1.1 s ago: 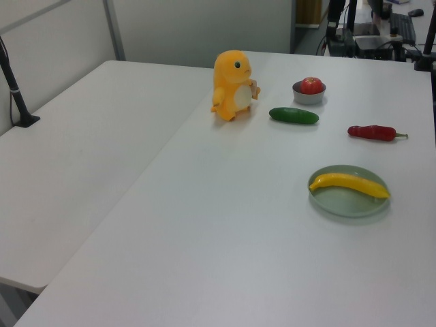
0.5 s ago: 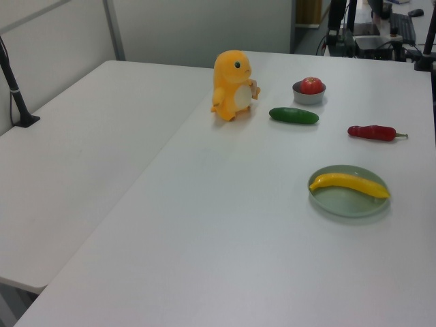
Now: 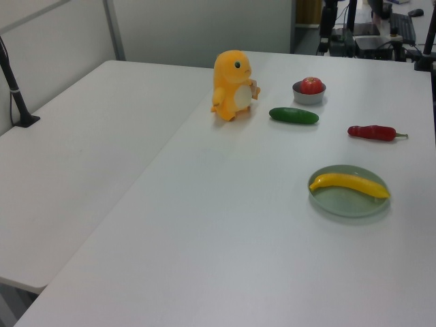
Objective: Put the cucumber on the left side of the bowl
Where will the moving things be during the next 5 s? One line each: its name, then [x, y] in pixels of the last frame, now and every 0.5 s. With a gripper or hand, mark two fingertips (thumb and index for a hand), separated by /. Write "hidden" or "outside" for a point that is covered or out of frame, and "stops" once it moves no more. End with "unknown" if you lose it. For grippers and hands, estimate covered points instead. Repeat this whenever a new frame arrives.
green cucumber: [294, 116] [294, 116] [294, 116] [294, 116] [294, 116] [294, 116] [293, 114] [296, 103] [305, 88] [309, 85] [308, 95]
gripper: [327, 42]/[323, 52] [305, 57]/[300, 68] [296, 86]/[289, 98] [295, 103]/[289, 117] [296, 110]/[290, 124] [295, 116]/[292, 124] [295, 116]/[292, 124] [295, 104]/[292, 111] [306, 88]/[304, 95] [310, 86]/[308, 93] [310, 87]/[308, 94]

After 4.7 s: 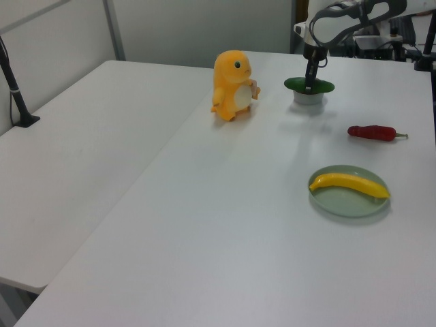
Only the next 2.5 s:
green cucumber: [309, 86] [307, 103] [312, 105] stops
human hand: outside outside outside outside [419, 27]/[415, 26] [409, 38]/[404, 34]
gripper: [310, 87]/[308, 94] [310, 86]/[308, 94] [310, 84]/[307, 95] [312, 76]/[307, 89] [331, 41]/[323, 51] [350, 33]/[341, 43]

